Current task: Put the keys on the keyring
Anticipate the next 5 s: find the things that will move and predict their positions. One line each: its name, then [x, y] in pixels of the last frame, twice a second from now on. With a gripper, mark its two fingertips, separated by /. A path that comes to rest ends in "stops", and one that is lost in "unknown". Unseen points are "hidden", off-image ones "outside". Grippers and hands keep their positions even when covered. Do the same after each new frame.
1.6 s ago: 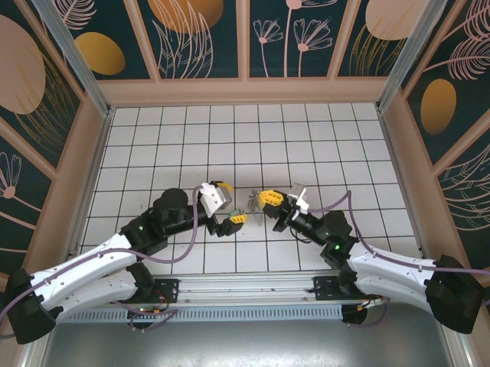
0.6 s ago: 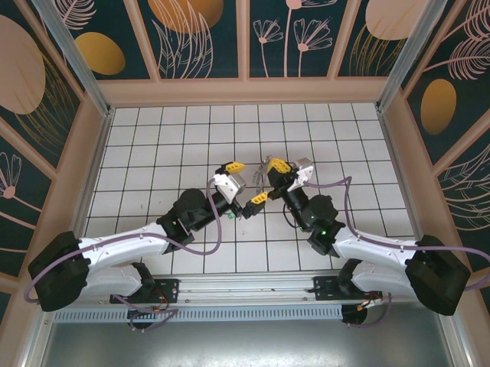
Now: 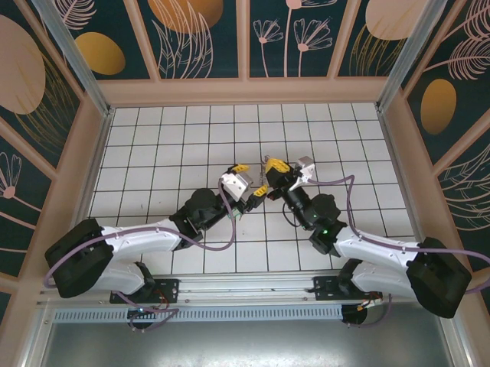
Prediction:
metal keyring plate with small rings: [264, 173] [262, 173] [260, 174] [258, 174] [252, 174] [247, 173] [245, 172] [243, 172] [242, 174] [245, 178] [252, 189]
robot's left gripper: [250, 169]/[266, 185] [256, 178]/[259, 181] [255, 180]/[255, 180] [247, 181]/[247, 181] [243, 183]/[243, 183] [240, 181]/[240, 181] [237, 181]/[237, 181] [234, 181]/[234, 181] [234, 182]/[234, 182] [238, 187]/[238, 187] [239, 190]/[239, 190]
robot's right gripper: [271, 160]/[271, 160] [272, 160]/[272, 160] [274, 164]/[274, 164] [273, 167]/[273, 167] [267, 168]/[267, 168] [265, 167]/[265, 167] [262, 166]/[262, 166] [260, 167]/[260, 167] [259, 168]/[259, 168] [262, 169]/[262, 169] [263, 171]/[263, 171]

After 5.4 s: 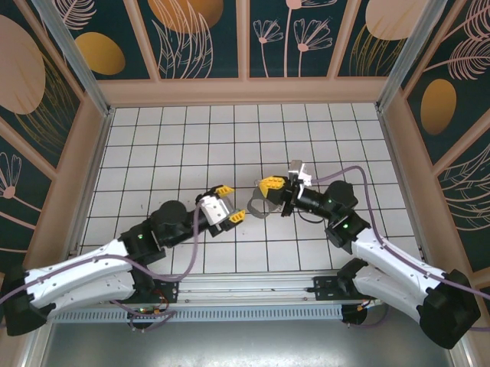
metal keyring plate with small rings: [260, 202] [260, 219] [256, 219] [256, 217] [255, 215] [253, 219] [250, 224] [252, 226] [248, 225] [247, 218] [247, 222]
robot's left gripper: [234, 192]/[244, 209] [238, 194]/[244, 207] [250, 199]/[255, 211] [255, 205]/[255, 205] [254, 200]/[254, 200] [247, 207]/[247, 207] [248, 209]/[248, 209] [247, 210]/[247, 210] [246, 209]/[246, 209] [244, 205]/[244, 205] [243, 204]/[243, 204]
robot's right gripper: [261, 183]/[261, 183] [259, 201]/[259, 201] [259, 203]/[259, 203] [258, 202]/[258, 202] [255, 199]/[256, 192] [248, 207]/[249, 204] [251, 209]/[251, 209] [250, 212]/[250, 212] [251, 211]/[251, 211] [252, 214]/[254, 204] [258, 211]/[262, 199]

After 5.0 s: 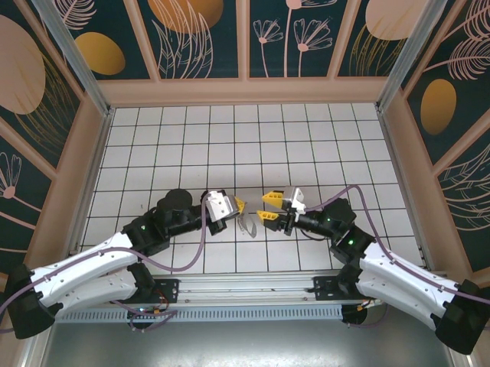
robot's right gripper: [258, 211]/[262, 199] [253, 215]/[256, 206] [250, 212]/[252, 206] [249, 212]/[250, 208] [250, 210]/[250, 210] [250, 209]/[250, 209] [250, 208]/[250, 208] [253, 205]/[253, 205] [253, 209]/[255, 200] [254, 211]/[256, 201] [253, 212]/[254, 205]

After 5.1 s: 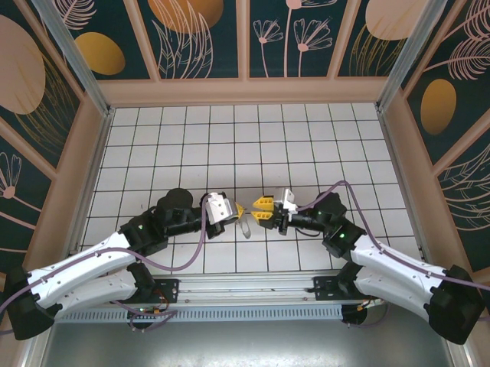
metal keyring plate with small rings: [244, 224] [244, 225] [245, 224] [246, 223] [243, 220] [227, 214] [213, 210] [208, 209] [206, 211] stops
robot's left gripper: [242, 210]/[242, 210] [242, 211]/[242, 211] [241, 211]/[241, 211] [241, 211]/[241, 211] [240, 207]/[240, 207] [220, 200]/[220, 200] [209, 197]/[209, 197] [196, 194]/[196, 194] [195, 198]/[195, 198] stops
robot's right gripper: [252, 212]/[253, 205] [248, 210]/[249, 208] [247, 209]/[247, 207] [246, 207]/[246, 205] [253, 200]/[258, 189] [262, 192]/[275, 183] [256, 205]/[270, 198] [248, 207]/[261, 200] [240, 209]/[249, 202] [241, 212]/[246, 207] [242, 212]/[244, 210]

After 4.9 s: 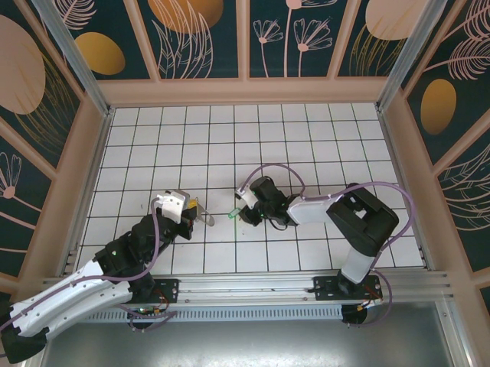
metal keyring plate with small rings: [203, 213] [205, 214] [205, 214] [206, 214] [211, 214] [214, 215] [220, 214] [223, 219] [230, 227] stops
key with green tag: [236, 214] [236, 214] [235, 214] [234, 213] [242, 209] [247, 205] [248, 206] [244, 216] [241, 216] [235, 216] [235, 216]
robot's left gripper: [195, 202]/[195, 202] [195, 202]/[195, 202] [195, 202]/[195, 202] [199, 203]/[199, 203] [205, 205]/[205, 205] [210, 203]/[210, 203] [211, 202]/[211, 202] [217, 204]/[217, 204] [227, 214]/[227, 214] stops
robot's right gripper: [242, 213]/[245, 210] [242, 212]/[243, 211] [241, 212]/[242, 211] [240, 211]/[240, 211] [244, 208]/[244, 208] [251, 201]/[251, 201] [251, 203]/[251, 203] [246, 215]/[246, 215] [243, 215]/[243, 215] [239, 213]/[239, 213] [238, 215]/[238, 215]

